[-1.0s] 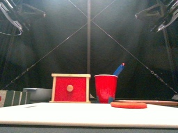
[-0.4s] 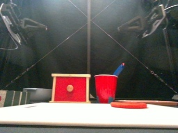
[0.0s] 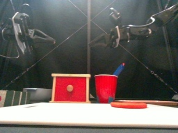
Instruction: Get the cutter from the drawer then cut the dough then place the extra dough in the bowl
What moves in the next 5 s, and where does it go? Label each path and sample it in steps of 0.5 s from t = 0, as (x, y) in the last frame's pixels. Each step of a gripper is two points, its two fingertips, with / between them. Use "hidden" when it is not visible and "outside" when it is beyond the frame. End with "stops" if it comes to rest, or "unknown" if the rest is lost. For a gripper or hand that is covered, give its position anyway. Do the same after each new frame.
robot's left gripper: (53, 44)/(53, 44) (63, 61)/(63, 61) (64, 67)/(66, 64) (62, 74)/(71, 60) (61, 84)/(71, 71) (60, 88)/(70, 76) (62, 92)/(72, 80) (63, 90)/(72, 81) (62, 89)/(71, 79) (61, 89)/(70, 78) (60, 88)/(70, 77)
robot's right gripper: (85, 49)/(85, 49) (66, 70)/(67, 70) (66, 74)/(66, 74) (64, 73)/(64, 73) (64, 73)/(64, 73) (62, 73)/(63, 73) stops

